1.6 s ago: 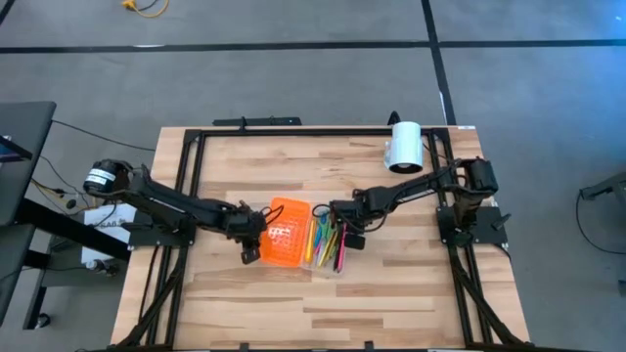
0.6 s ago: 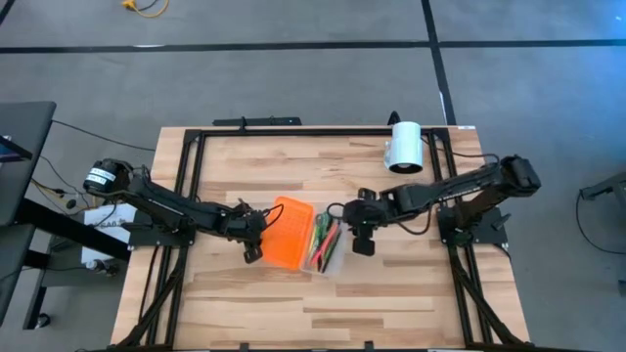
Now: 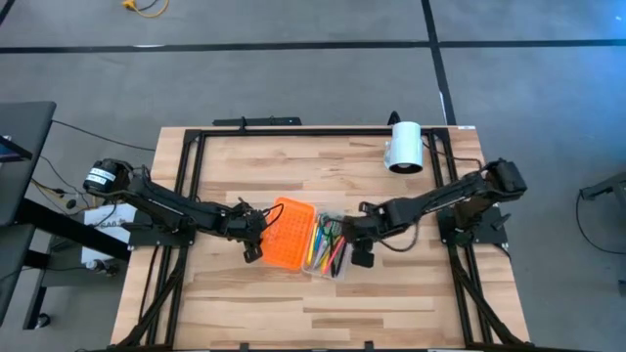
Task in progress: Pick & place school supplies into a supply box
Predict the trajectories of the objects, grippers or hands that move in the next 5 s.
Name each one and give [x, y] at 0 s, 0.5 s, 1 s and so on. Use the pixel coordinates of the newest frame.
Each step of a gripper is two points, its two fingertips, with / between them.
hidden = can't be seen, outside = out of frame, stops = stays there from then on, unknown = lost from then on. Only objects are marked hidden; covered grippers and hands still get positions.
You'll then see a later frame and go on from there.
robot's left gripper: [262, 232]/[264, 240] [264, 232]/[267, 240] [261, 228]/[263, 237] [261, 229]/[262, 238] [265, 232]/[267, 241] [262, 241]/[264, 249] [261, 243]/[264, 252] [249, 230]/[253, 238] [261, 224]/[263, 233] [268, 229]/[269, 238] [270, 234]/[270, 242]
robot's right gripper: [353, 242]/[354, 236] [364, 248]/[366, 242] [357, 254]/[360, 249] [352, 259]/[354, 255] [350, 254]/[352, 249] [350, 246]/[351, 240] stops

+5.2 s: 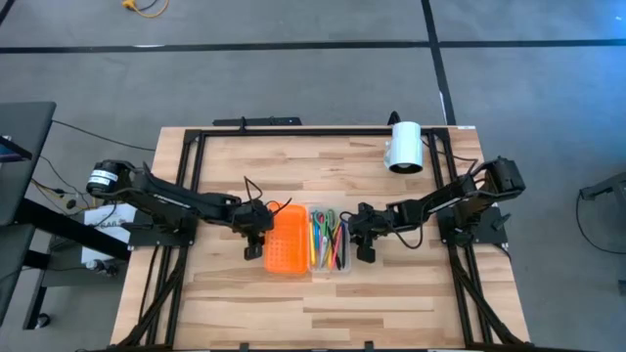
clear supply box with orange lid: [307, 239] [312, 237] [317, 237] [323, 237] [328, 238] [327, 238] [327, 238] [325, 238] [322, 238] stops
robot's left gripper: [271, 234]/[271, 242] [278, 228]/[278, 238] [289, 221]/[289, 231] [302, 219]/[302, 228] [302, 219]/[302, 229] [300, 219]/[301, 229] [297, 222]/[298, 231] [285, 231]/[285, 240] [291, 232]/[291, 240] [287, 231]/[287, 240] [289, 200]/[291, 209]
robot's right gripper: [350, 242]/[351, 236] [350, 241]/[351, 236] [350, 240]/[350, 235] [348, 240]/[349, 235] [348, 240]/[349, 235] [350, 242]/[351, 236] [351, 242]/[352, 237] [344, 243]/[345, 237] [341, 241]/[342, 235] [349, 240]/[350, 234] [358, 227]/[359, 222]

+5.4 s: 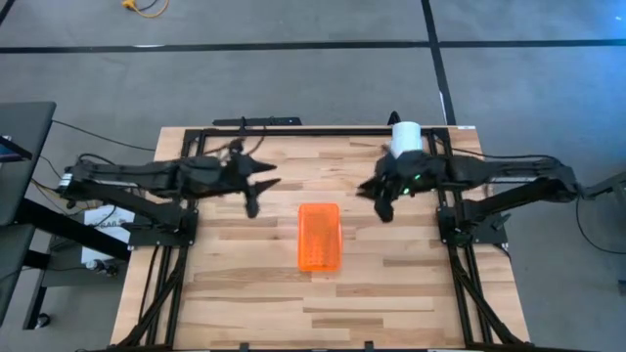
robot's left gripper: [278, 168]/[282, 179] [252, 157]/[256, 168] [239, 165]/[242, 175] [238, 178]/[240, 188] [234, 183]/[237, 193] [238, 186]/[240, 196] [239, 190]/[241, 199] [247, 205]/[246, 215] stops
robot's right gripper: [356, 198]/[357, 192] [377, 159]/[378, 153] [395, 169]/[395, 163] [398, 184]/[398, 177] [401, 194]/[401, 188] [398, 203]/[397, 197] [392, 212]/[391, 206] stops

